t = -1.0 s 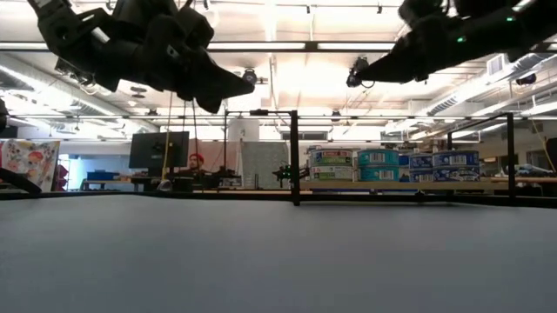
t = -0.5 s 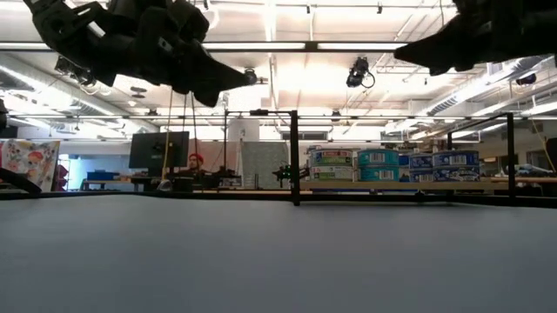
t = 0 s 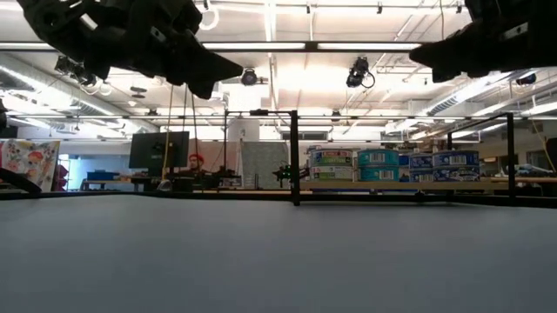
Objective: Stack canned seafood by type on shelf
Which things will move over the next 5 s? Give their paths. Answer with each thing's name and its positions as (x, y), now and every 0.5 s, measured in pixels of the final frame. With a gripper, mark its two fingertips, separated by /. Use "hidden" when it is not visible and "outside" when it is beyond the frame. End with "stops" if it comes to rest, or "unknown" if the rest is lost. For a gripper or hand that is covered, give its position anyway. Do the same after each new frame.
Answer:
robot's left gripper: (241, 69)/(240, 69) (221, 63)/(221, 62) (199, 57)/(199, 56) (169, 49)/(169, 49) (153, 45)/(153, 44) (135, 47)/(135, 46) (142, 57)/(142, 57) (140, 80)/(139, 80) (145, 80)/(145, 80) stops
robot's right gripper: (410, 54)/(409, 54) (424, 69)/(424, 69) (429, 67)/(429, 67) (436, 68)/(436, 68) (435, 93)/(434, 93) (437, 81)/(437, 81) (437, 74)/(437, 74) (433, 81)/(433, 81) (428, 88)/(427, 88) stops

